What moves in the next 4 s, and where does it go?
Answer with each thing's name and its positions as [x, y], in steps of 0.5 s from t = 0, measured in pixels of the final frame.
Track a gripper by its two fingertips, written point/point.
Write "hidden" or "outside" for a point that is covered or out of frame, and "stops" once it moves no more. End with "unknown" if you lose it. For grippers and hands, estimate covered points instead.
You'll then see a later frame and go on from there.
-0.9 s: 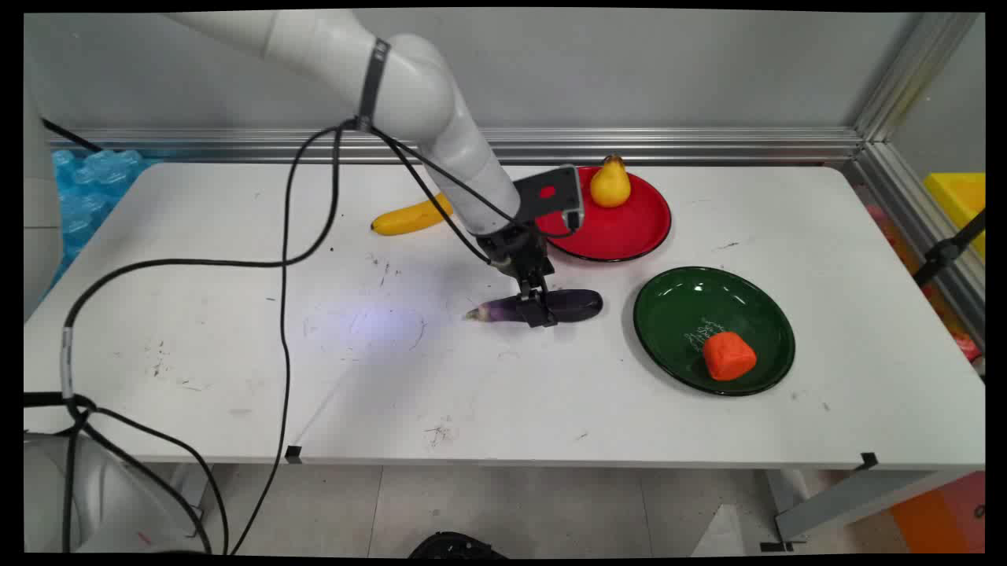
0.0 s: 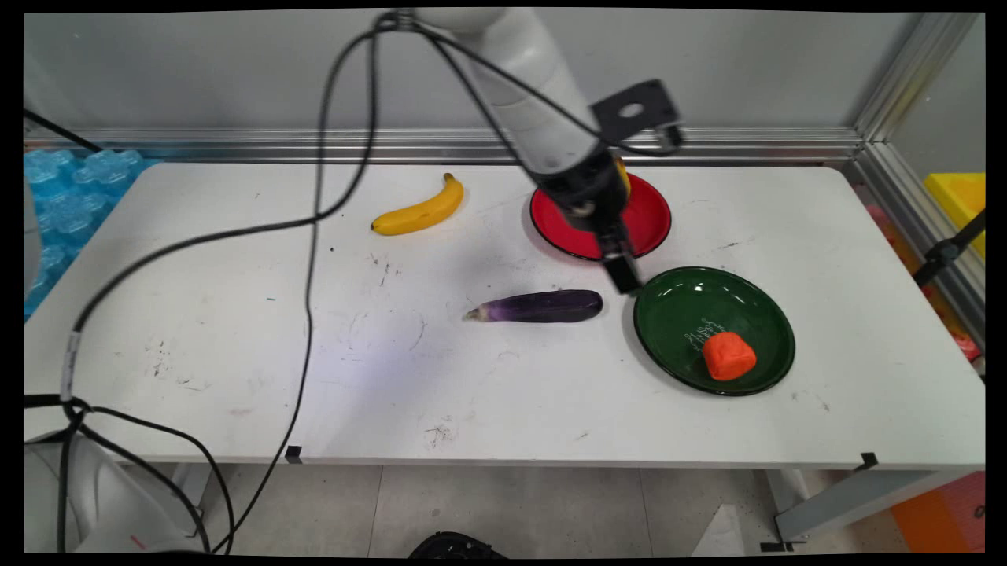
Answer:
orange bell pepper: [728, 355] [733, 351] [737, 347] [741, 344] [742, 340] [717, 320] [645, 292] [571, 313] [568, 340]
robot gripper: [631, 292]/[617, 258] [672, 322]/[656, 282] [713, 352]/[695, 306] [747, 375]/[729, 326] [749, 367]/[735, 325] [721, 344]/[708, 306] [643, 318]/[634, 281] [565, 338]/[559, 300] [565, 366]/[559, 327]

